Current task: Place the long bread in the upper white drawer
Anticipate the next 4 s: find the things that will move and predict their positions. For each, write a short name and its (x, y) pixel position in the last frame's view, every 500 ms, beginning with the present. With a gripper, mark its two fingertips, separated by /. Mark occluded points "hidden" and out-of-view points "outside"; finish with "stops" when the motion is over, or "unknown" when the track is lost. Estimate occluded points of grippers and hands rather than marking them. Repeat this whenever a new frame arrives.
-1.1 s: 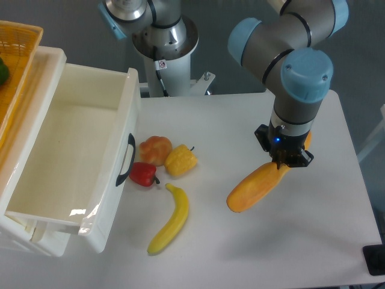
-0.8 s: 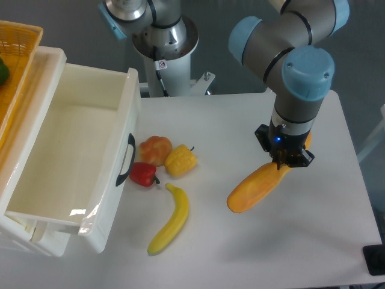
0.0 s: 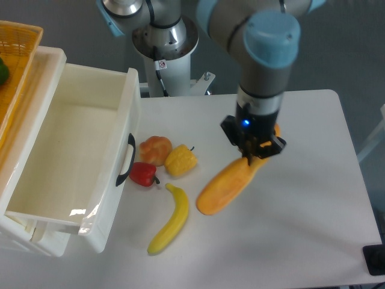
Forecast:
long bread: (239, 172) (173, 152) (85, 146) (69, 143) (76, 144) (97, 177) (102, 176) stops
gripper: (251, 167)/(251, 167) (183, 136)/(183, 136) (95, 131)/(95, 131) (81, 129)/(81, 129) (93, 132)/(80, 126) (110, 133)/(74, 119) (134, 130)/(95, 116) (193, 138)/(154, 127) (247, 158)/(215, 141)

